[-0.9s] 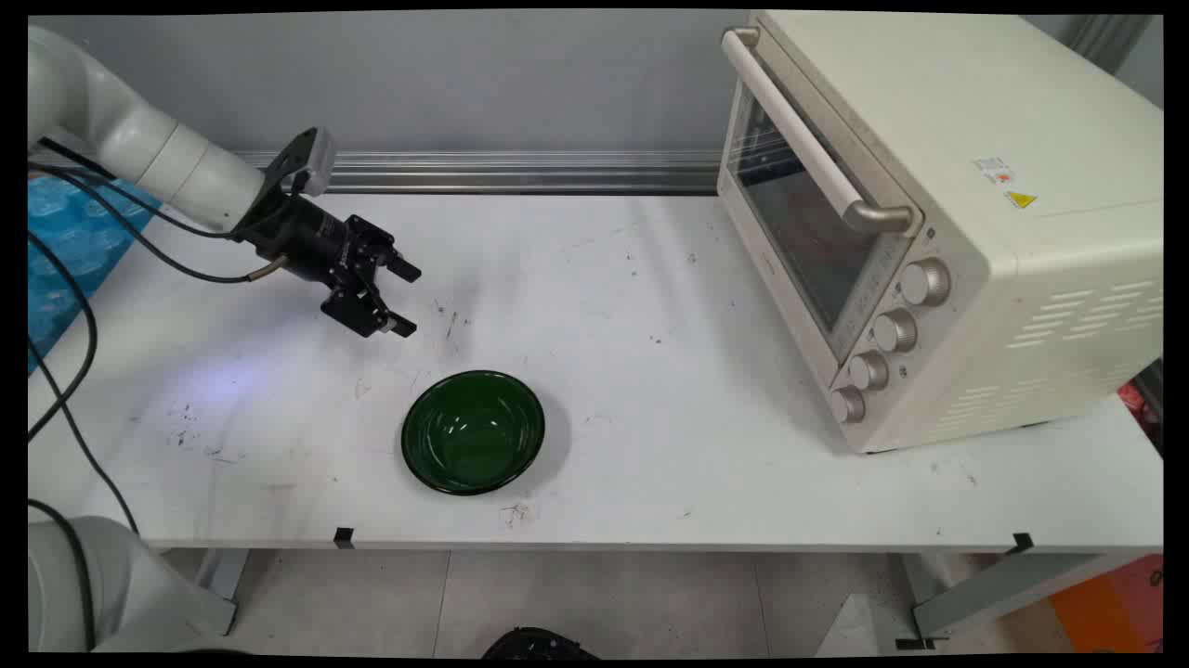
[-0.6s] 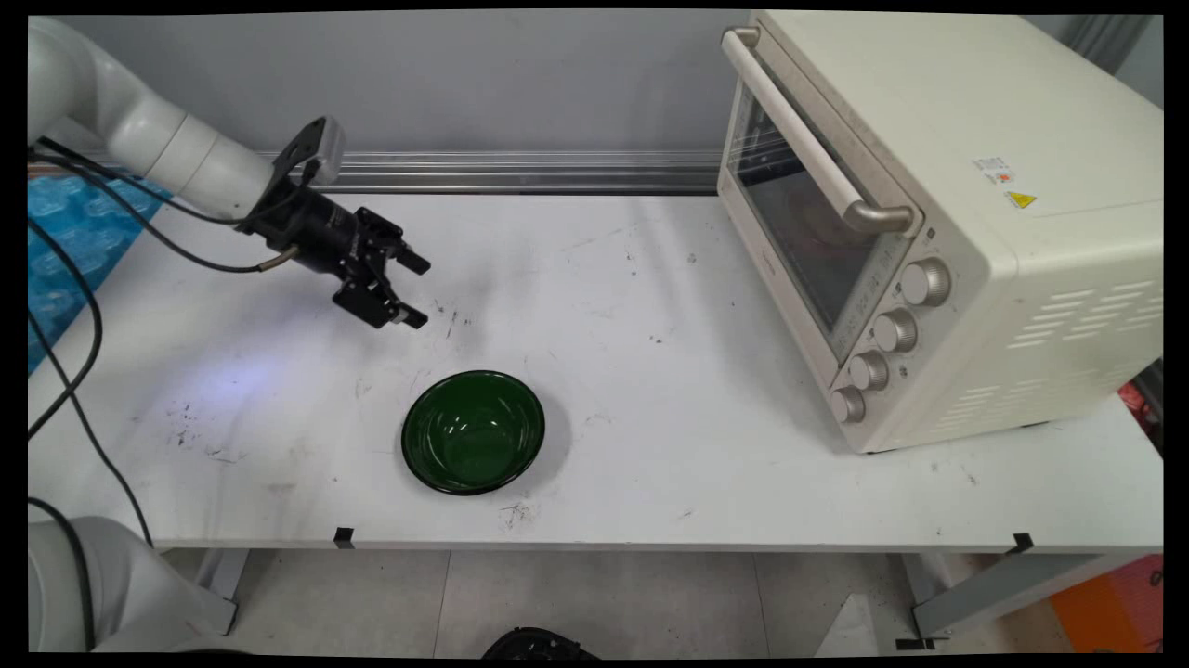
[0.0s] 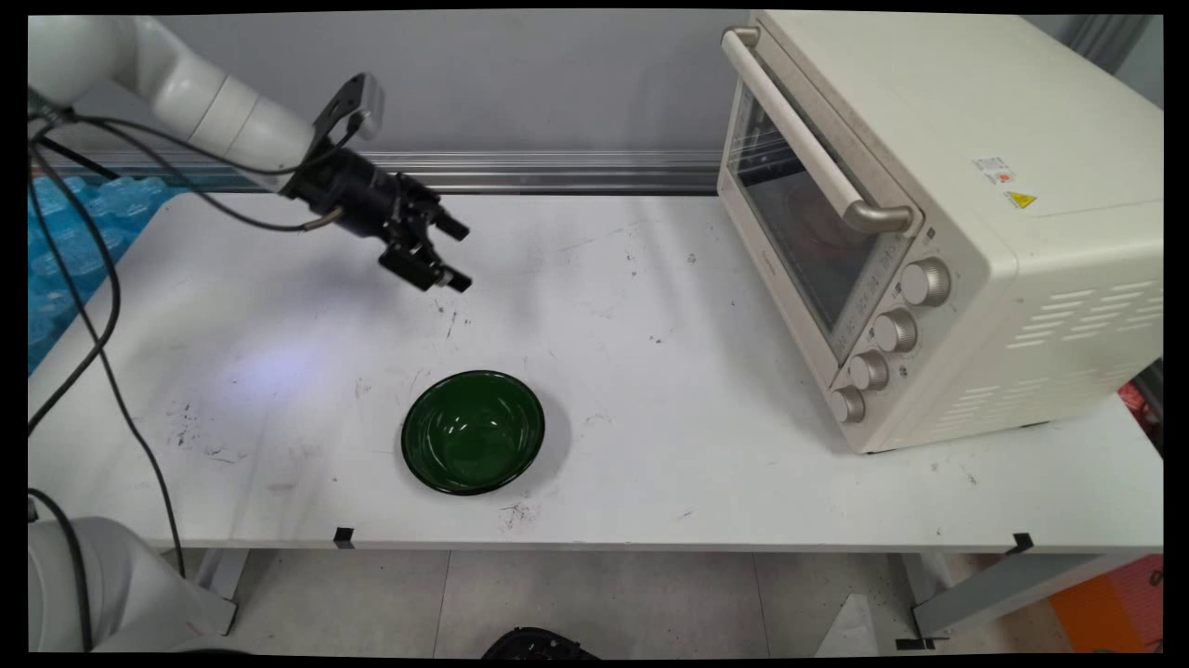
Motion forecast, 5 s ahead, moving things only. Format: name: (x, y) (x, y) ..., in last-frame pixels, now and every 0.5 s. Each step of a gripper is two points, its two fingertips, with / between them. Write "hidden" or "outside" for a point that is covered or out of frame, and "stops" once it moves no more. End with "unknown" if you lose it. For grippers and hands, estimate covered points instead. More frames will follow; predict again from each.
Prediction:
black robot gripper: (468, 286)/(466, 234) (518, 246)/(511, 196) (574, 200)/(563, 152) (626, 148)/(613, 104) (679, 96)/(662, 55) (730, 49)/(711, 13) (774, 56)/(752, 19) (804, 79)/(782, 41) (813, 99)/(793, 67) (817, 119)/(799, 93) (803, 132)/(791, 113)

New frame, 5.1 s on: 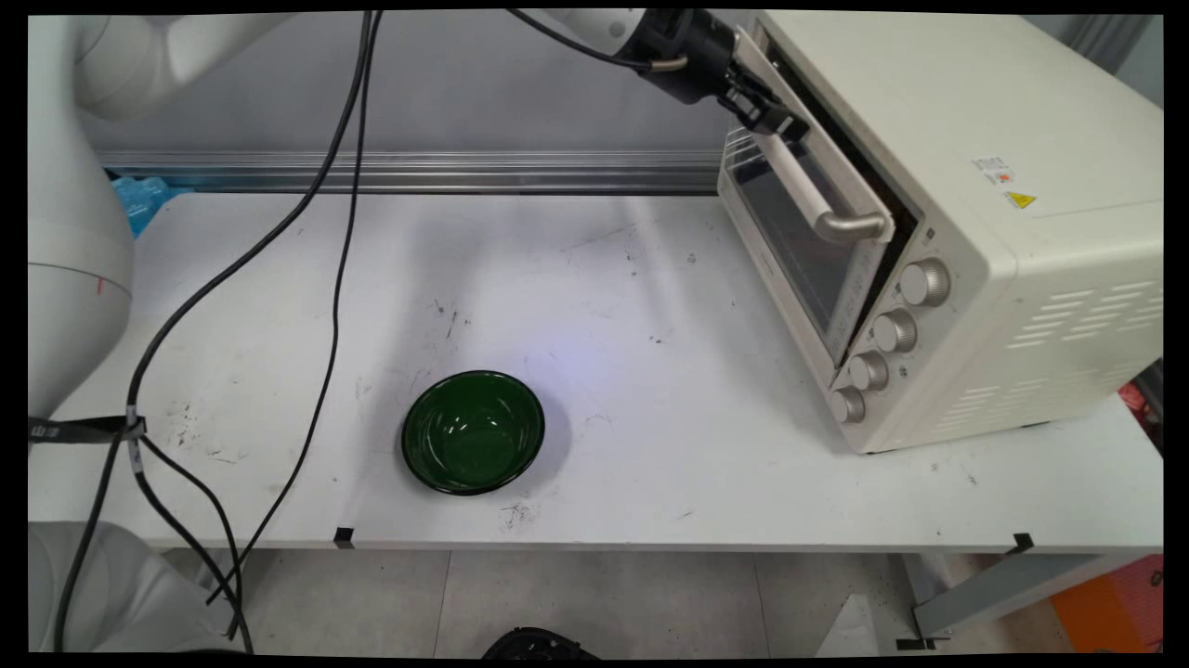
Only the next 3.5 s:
cream oven door with glass window: (797, 195) (777, 201) (760, 208) (743, 220) (726, 232) (709, 244) (699, 255) (689, 265)
black robot gripper: (801, 134)/(790, 115) (769, 154)/(760, 137) (738, 174)/(730, 158) (714, 198)/(708, 181) (691, 221)/(686, 205) (667, 244)/(664, 228) (647, 262)/(644, 245) (628, 278)/(626, 262)

